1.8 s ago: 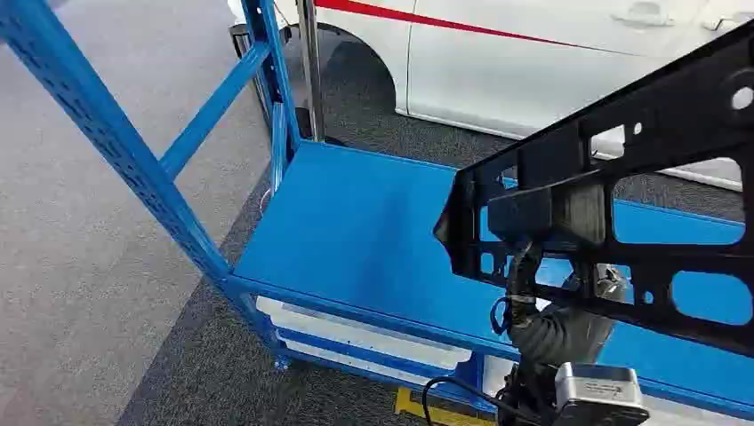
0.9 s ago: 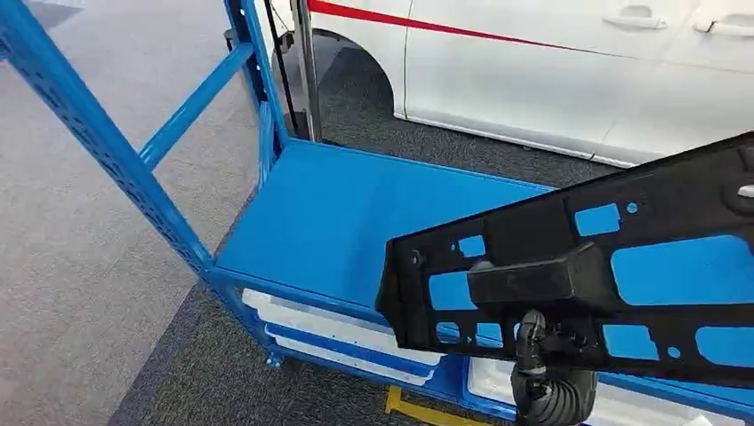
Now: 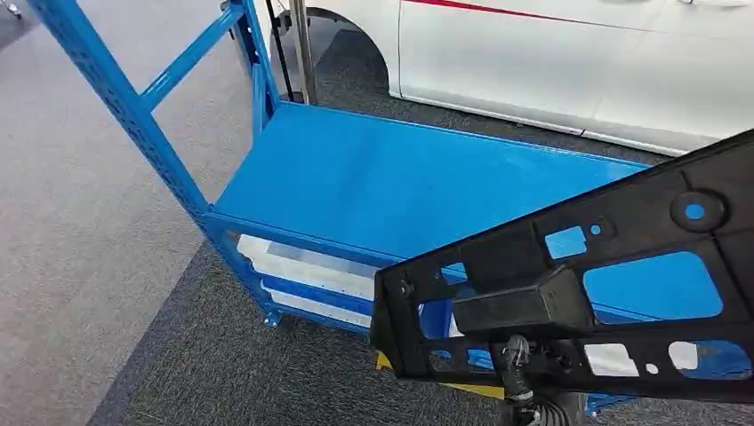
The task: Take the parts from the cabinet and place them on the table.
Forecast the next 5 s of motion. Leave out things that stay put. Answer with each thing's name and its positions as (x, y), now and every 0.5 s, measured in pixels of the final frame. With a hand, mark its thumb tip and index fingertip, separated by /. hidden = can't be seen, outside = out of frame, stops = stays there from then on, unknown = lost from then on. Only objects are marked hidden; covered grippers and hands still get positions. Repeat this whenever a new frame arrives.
black plastic license plate bracket: (565, 292) (556, 306) (574, 316) (591, 326) (598, 328) (596, 325) (581, 311) (597, 314) (593, 311) (590, 307) (589, 305)
right robot hand: (517, 338)/(525, 312) (509, 360)/(517, 333) (530, 363)/(537, 337) (551, 366)/(558, 341) (559, 368)/(566, 343) (556, 366)/(564, 341) (536, 359)/(546, 334) (550, 365)/(559, 339) (546, 364)/(555, 338) (542, 362)/(553, 337) (541, 360)/(550, 334)

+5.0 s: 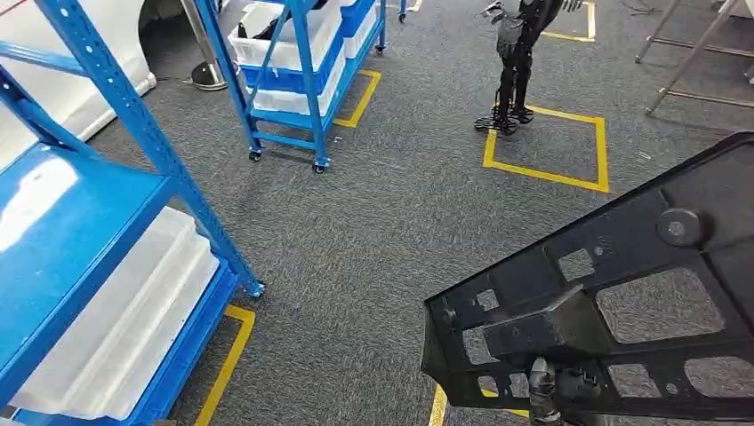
black plastic license plate bracket: (589, 305) (588, 305) (584, 303) (577, 299) (574, 293) (569, 298) (567, 301) (564, 305) stops
right robot hand: (541, 360)/(550, 334) (539, 361)/(549, 335) (535, 359)/(545, 333) (529, 352)/(540, 327) (524, 347)/(535, 322) (522, 351)/(531, 326) (520, 353)/(530, 328) (519, 355)/(529, 331) stops

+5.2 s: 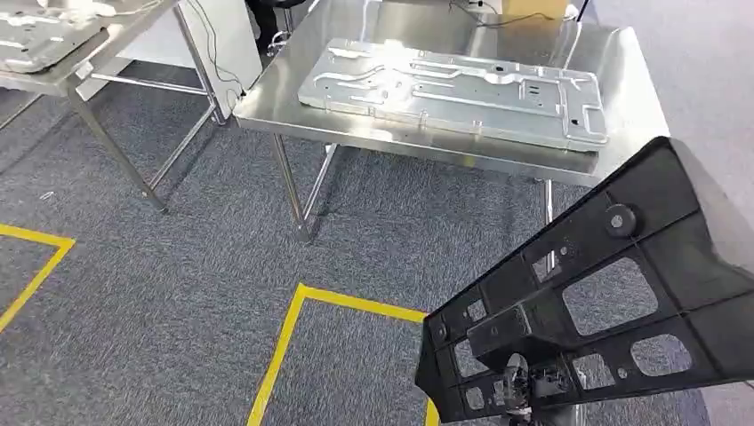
black plastic license plate bracket: (562, 309) (555, 310) (551, 306) (560, 274) (536, 217) (490, 186) (443, 183) (439, 180) (446, 177) (461, 191) (479, 210)
right robot hand: (516, 355)/(528, 334) (513, 357)/(525, 334) (514, 353)/(529, 332) (544, 328)/(567, 317) (533, 268)/(555, 253) (489, 224)/(507, 203) (441, 206)/(458, 185) (437, 199)/(453, 177) (444, 195)/(459, 172) (454, 205)/(468, 182) (465, 219)/(478, 197)

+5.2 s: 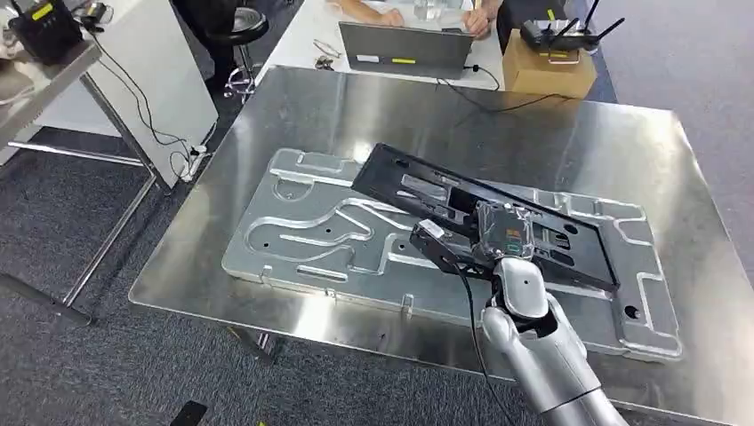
black plastic license plate bracket: (485, 218) (480, 226) (478, 225) (486, 227) (477, 210) (468, 194) (468, 172) (473, 144) (460, 117) (469, 97) (471, 80)
right robot hand: (469, 225)/(482, 202) (463, 231)/(477, 204) (460, 230)/(476, 195) (456, 232)/(474, 191) (453, 233)/(471, 188) (450, 235)/(468, 184) (446, 241)/(466, 185) (438, 262)/(465, 201) (423, 299)/(470, 244) (434, 309)/(483, 259) outside

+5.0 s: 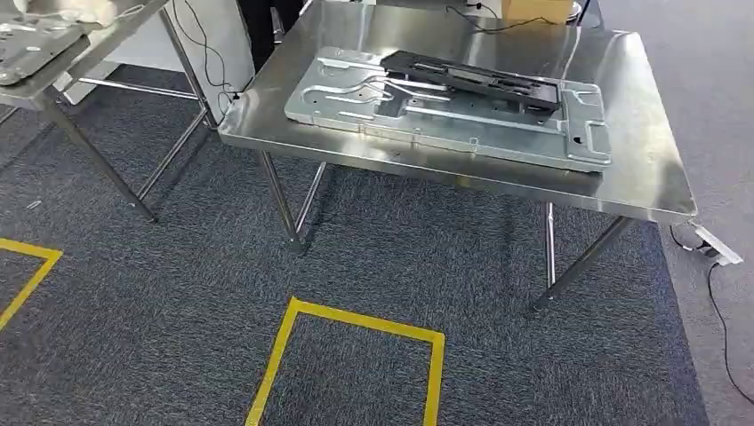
black plastic license plate bracket: (471, 80) (536, 92) (601, 107) (664, 131) (727, 154) hidden hidden hidden hidden hidden hidden

